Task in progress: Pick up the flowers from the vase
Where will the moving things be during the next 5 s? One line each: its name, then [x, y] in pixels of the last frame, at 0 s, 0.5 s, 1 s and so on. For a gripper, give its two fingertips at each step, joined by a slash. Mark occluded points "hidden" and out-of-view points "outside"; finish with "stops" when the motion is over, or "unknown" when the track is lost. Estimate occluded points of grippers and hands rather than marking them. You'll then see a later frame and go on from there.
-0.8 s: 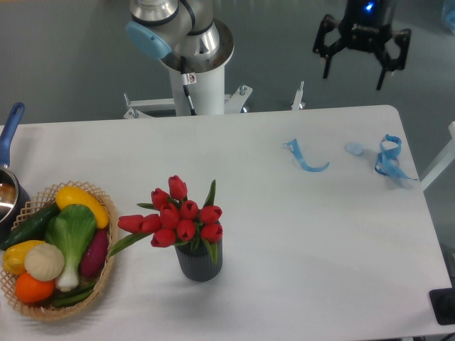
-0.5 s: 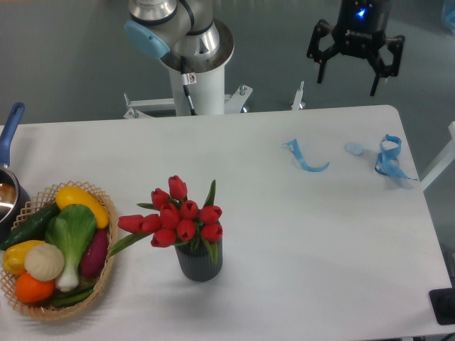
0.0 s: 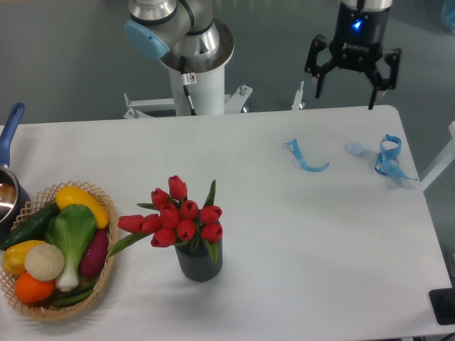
red tulip bouquet: [179, 219] [179, 219] [179, 219] [179, 219] [179, 219] [179, 219] [179, 219] [179, 219] [181, 218] [184, 217] [187, 207]
gripper: [369, 106]/[321, 96] [355, 121]/[307, 111] [322, 152]/[277, 138] [275, 186]/[238, 162] [234, 206]/[203, 177] [218, 223]/[188, 191] [211, 237]/[182, 204] [205, 242]/[176, 209] [190, 240]/[173, 219] [196, 236]/[185, 223] [197, 227]/[184, 214]

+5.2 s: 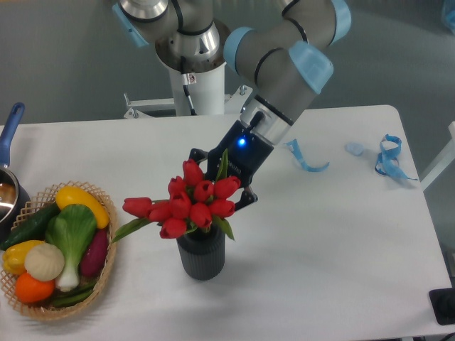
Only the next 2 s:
red tulip bouquet: [188, 203] [190, 179] [193, 155] [282, 137] [355, 157]
gripper: [200, 223]/[186, 211] [201, 213]/[184, 200] [201, 190]/[181, 176] [276, 165]/[253, 154] [368, 182]/[345, 175]

